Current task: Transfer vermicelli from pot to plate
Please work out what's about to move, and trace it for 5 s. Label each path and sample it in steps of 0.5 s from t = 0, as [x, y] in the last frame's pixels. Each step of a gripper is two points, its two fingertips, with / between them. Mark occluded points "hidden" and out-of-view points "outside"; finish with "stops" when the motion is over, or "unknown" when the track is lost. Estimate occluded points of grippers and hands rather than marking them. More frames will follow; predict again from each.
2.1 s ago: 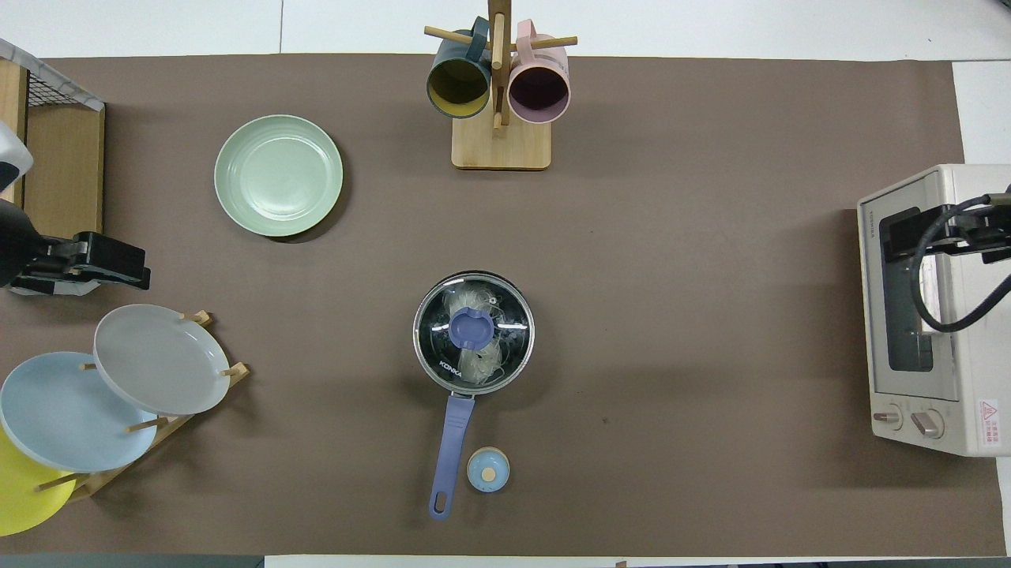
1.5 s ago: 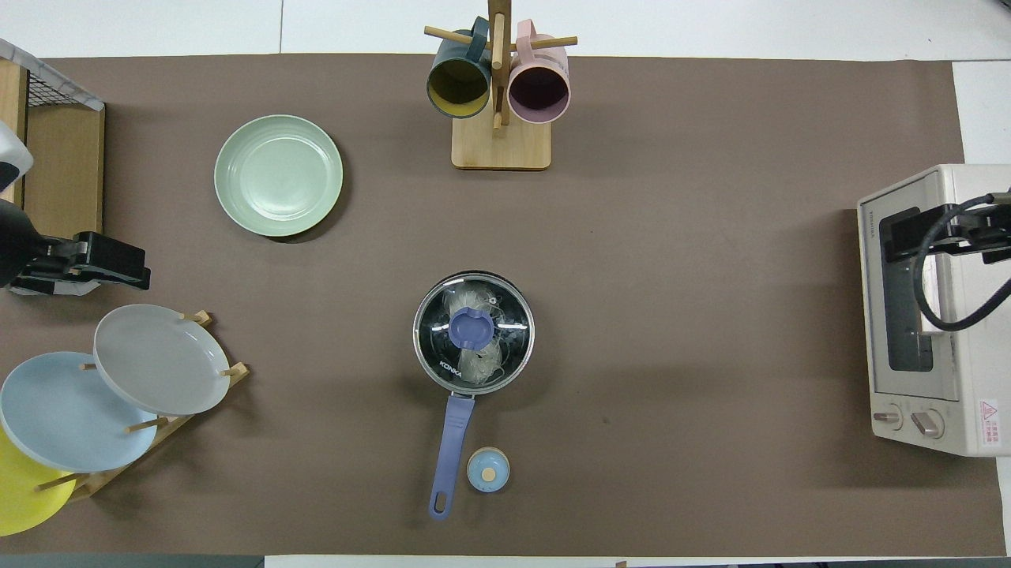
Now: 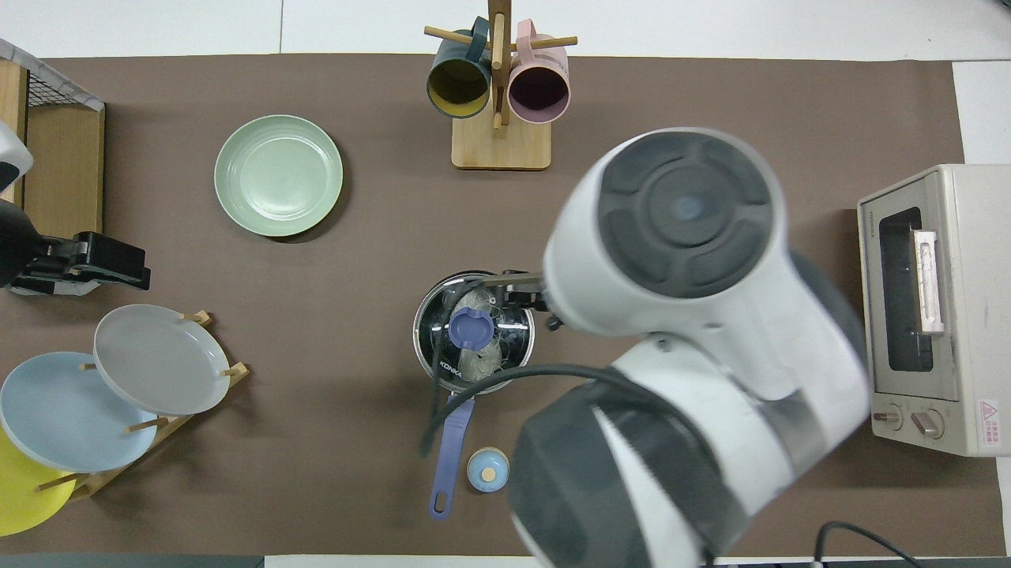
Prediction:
glass lid with blue knob: [472, 331] [472, 331] hidden hidden hidden hidden hidden [651, 219] [685, 223] [729, 235] [743, 257]
robot's left gripper: [138, 277]/[47, 281] [138, 277]/[47, 281] [138, 277]/[47, 281] [138, 277]/[47, 281] [138, 277]/[47, 281] [138, 277]/[47, 281] [138, 276]/[47, 282] [165, 279]/[75, 282] [360, 307]/[283, 311] [477, 322]/[415, 332] [491, 326]/[433, 336]
robot's right gripper: [636, 297]/[551, 296] [521, 307]/[448, 302] [514, 327]/[447, 327] [507, 329]/[442, 334] [502, 327]/[443, 332] [493, 325]/[449, 328] [496, 310]/[452, 313] [606, 234]/[559, 244] [738, 194]/[695, 210] [769, 229]/[731, 243] [768, 242]/[730, 252]

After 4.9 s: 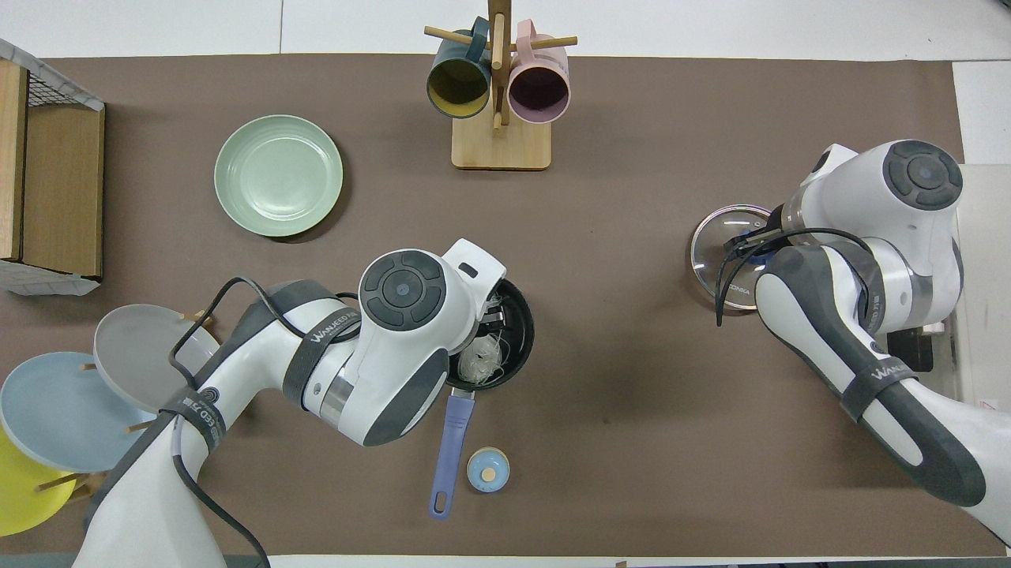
white vermicelli bundle: [475, 331] [475, 331] [475, 331] [471, 328] [406, 279] [291, 210] [267, 180] [276, 179] [284, 181] stops
robot's left gripper: [487, 324]/[428, 334] [504, 339]/[448, 347] [492, 342]/[463, 346] [475, 334]/[467, 335] [415, 296]/[405, 298] [275, 219]/[266, 221] [259, 186]/[251, 187] [274, 184]/[267, 184] [286, 185]/[255, 185] [216, 185]/[148, 192] [144, 246]/[57, 252]
robot's right gripper: [770, 240]/[733, 250] [777, 236]/[724, 251] [854, 215]/[786, 231] [927, 241]/[845, 255] [937, 259]/[854, 271] [964, 268]/[878, 274] [962, 269]/[876, 274] [964, 267]/[877, 272] [973, 267]/[886, 271] [968, 267]/[881, 272] [958, 270]/[873, 274]

